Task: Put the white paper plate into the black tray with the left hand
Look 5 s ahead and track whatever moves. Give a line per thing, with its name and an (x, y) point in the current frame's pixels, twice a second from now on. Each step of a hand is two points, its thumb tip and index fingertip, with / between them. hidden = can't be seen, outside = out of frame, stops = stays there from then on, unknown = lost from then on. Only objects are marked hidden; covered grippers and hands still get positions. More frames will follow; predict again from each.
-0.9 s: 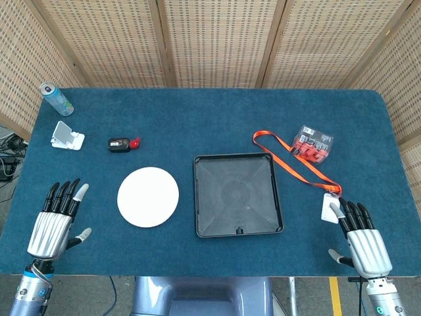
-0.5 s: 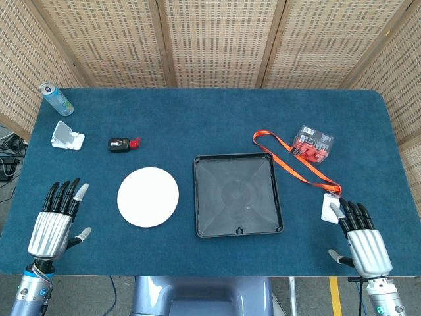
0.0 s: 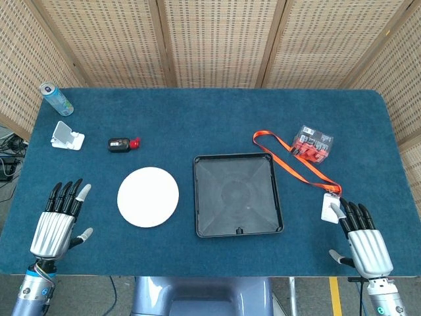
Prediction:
white paper plate: (148, 197) (148, 197) (148, 197) (148, 197) (148, 197) (148, 196) (148, 195) (155, 183) (185, 176) (221, 181) (236, 190)
left hand: (91, 230)/(89, 185) (109, 233)/(116, 193) (127, 227)/(141, 197) (135, 227)/(150, 200) (138, 227)/(154, 201) (139, 223)/(153, 198) (139, 217)/(145, 201) (143, 201)/(144, 189) (172, 193)/(174, 181) (209, 197)/(214, 185) (219, 202)/(231, 184)
right hand: (331, 251)/(332, 204) (332, 251)/(334, 204) (332, 250)/(334, 203) (333, 250)/(336, 203) (333, 250)/(336, 203) (332, 250)/(335, 203) (332, 250)/(335, 203) (333, 250)/(336, 203) (337, 248)/(341, 201) (343, 246)/(349, 199) (344, 246)/(351, 199)

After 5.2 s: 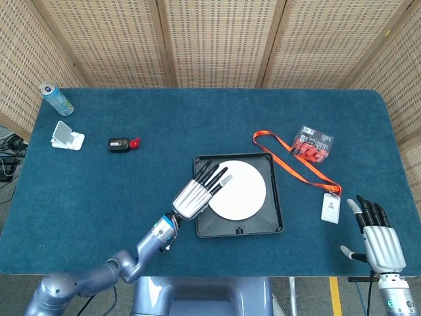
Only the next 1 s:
left hand: (213, 201)/(231, 176) (163, 204)/(178, 168) (91, 228)/(89, 184)
right hand: (342, 247)/(348, 200) (337, 249)/(343, 201) (332, 251)/(335, 203)

